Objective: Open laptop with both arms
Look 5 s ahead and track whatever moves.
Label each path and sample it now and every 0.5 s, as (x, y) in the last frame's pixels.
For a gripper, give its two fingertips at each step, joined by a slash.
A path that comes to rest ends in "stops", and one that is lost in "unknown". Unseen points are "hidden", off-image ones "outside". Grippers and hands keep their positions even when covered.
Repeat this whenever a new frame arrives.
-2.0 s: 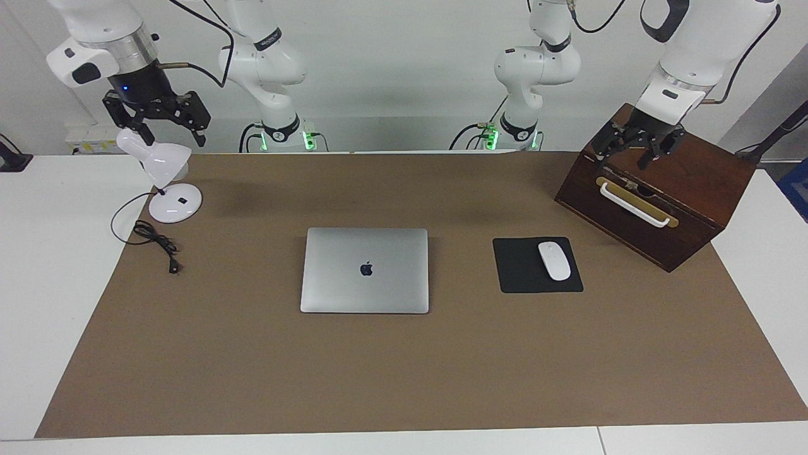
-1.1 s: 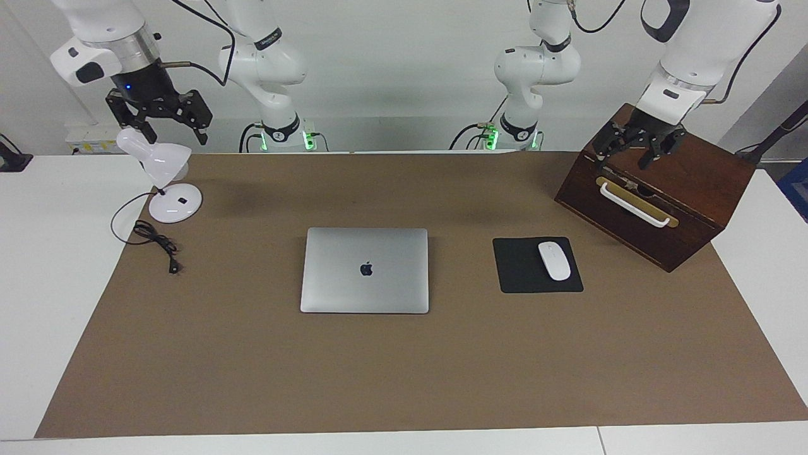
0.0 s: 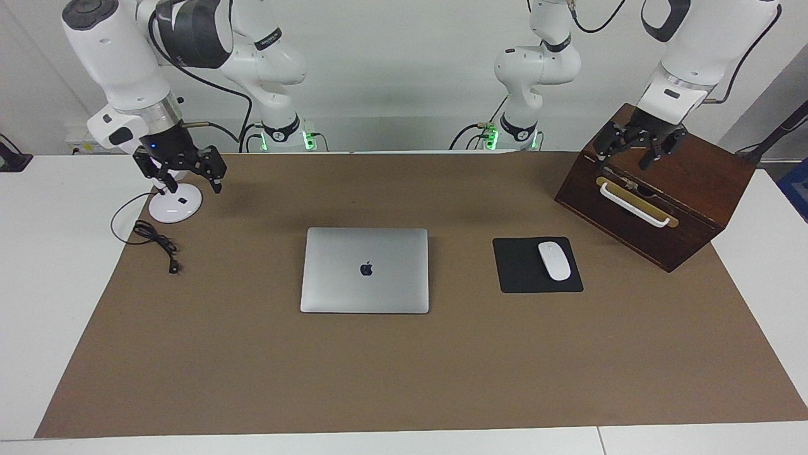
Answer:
robot's left gripper: (601, 166)/(641, 165) (601, 166)/(641, 165) (602, 166)/(641, 165) (607, 169)/(636, 167) (624, 172)/(624, 172) (623, 189)/(623, 189) (581, 209)/(582, 209) (533, 221)/(533, 221) (483, 223)/(484, 223) (446, 226)/(446, 226) (430, 231)/(431, 231)
robot's right gripper: (175, 189)/(217, 190) (191, 202)/(226, 202) (224, 206)/(255, 208) (284, 200)/(304, 204) (326, 198)/(342, 204) (339, 202)/(353, 208) (338, 210)/(352, 218) (335, 216)/(349, 226) (330, 219)/(345, 228) (325, 223)/(340, 232) (324, 229)/(338, 238)

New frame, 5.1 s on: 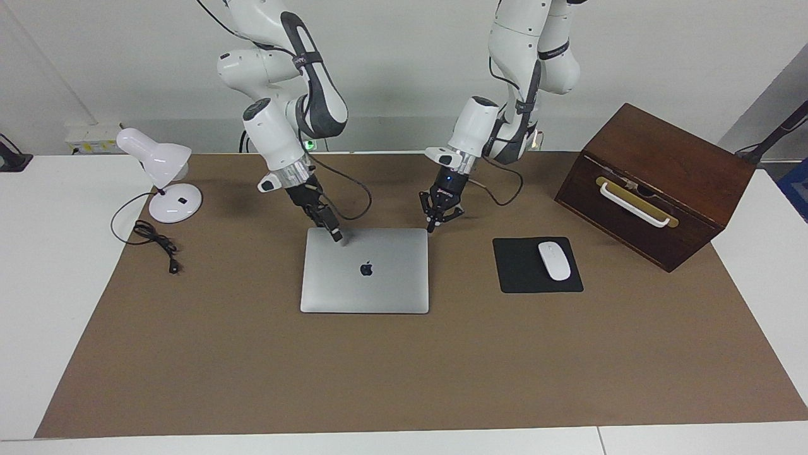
robot's left gripper: (429, 233)/(429, 233) (426, 238)/(426, 238) (421, 247)/(422, 247) (420, 249)/(420, 249) (420, 249)/(420, 249) (420, 249)/(420, 249) (420, 249)/(420, 249) (420, 249)/(420, 249) (419, 249)/(419, 249) (434, 244)/(434, 244) (473, 219)/(474, 220)
robot's right gripper: (324, 230)/(338, 239) (324, 233)/(338, 242) (326, 236)/(340, 246) (328, 240)/(342, 249) (333, 244)/(347, 252) (337, 257)/(351, 264) (319, 279)/(329, 286) (313, 290)/(321, 298) (323, 268)/(333, 268) (201, 265)/(233, 252) (113, 230)/(163, 218)

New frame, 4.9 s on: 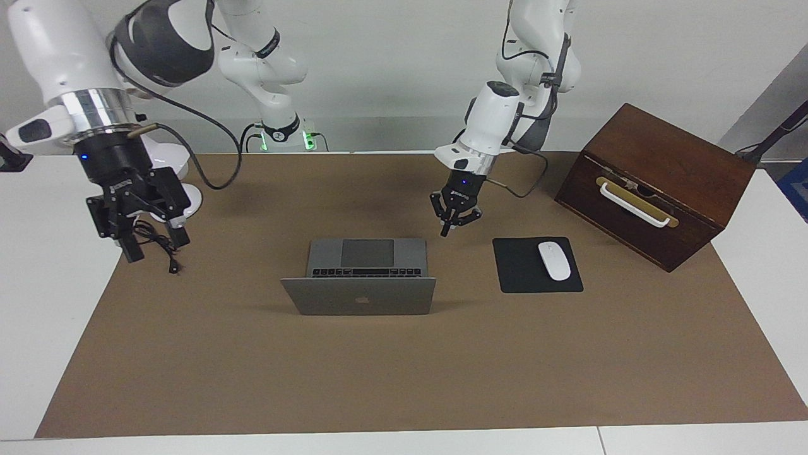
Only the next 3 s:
robot's left gripper: (460, 225)/(460, 225) (504, 192)/(528, 198) (544, 176)/(584, 182) (593, 175)/(631, 174) (607, 171)/(646, 168) stops
robot's right gripper: (112, 244)/(160, 231) (142, 160)/(188, 157) (169, 159)/(211, 160) (171, 159)/(215, 159) (161, 165)/(207, 165) (159, 164)/(205, 165) (162, 156)/(206, 157)

